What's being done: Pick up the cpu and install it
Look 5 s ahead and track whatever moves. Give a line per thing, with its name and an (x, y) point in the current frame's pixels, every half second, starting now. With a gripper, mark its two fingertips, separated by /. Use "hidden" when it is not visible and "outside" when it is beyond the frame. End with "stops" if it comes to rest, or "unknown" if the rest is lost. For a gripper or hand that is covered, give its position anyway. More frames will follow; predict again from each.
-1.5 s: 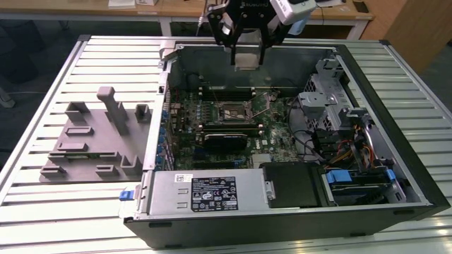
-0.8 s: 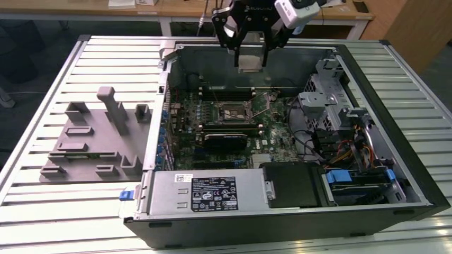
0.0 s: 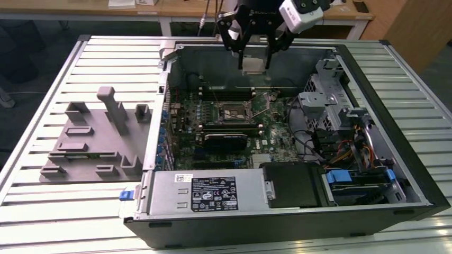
silver CPU chip: (254, 66) (256, 67) (258, 69) (257, 72) (257, 75) (256, 78) (255, 81) (255, 84) (253, 86) (250, 89) (247, 91)
gripper: (264, 67)/(241, 67) (266, 68)/(244, 68) (268, 70)/(246, 70) (268, 73)/(246, 73) (267, 75)/(245, 76) (266, 78)/(245, 79) (265, 81)/(244, 82) (264, 84)/(244, 85) (263, 87)/(243, 87) (260, 89)/(240, 89) (257, 91)/(238, 91)

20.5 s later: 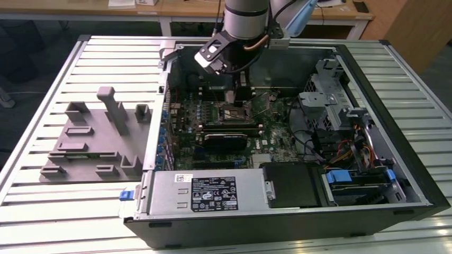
silver CPU chip: (234, 97) (235, 97) (236, 97) (236, 98) (236, 100) (235, 101) (235, 103) (235, 104) (234, 106) stops
gripper: (238, 106)/(236, 93) (240, 106)/(239, 93) (240, 106)/(239, 93) (241, 107)/(239, 94) (240, 108)/(238, 96) (240, 110)/(238, 98) (239, 112)/(237, 99) (239, 113)/(236, 101) (238, 115)/(236, 103) stops

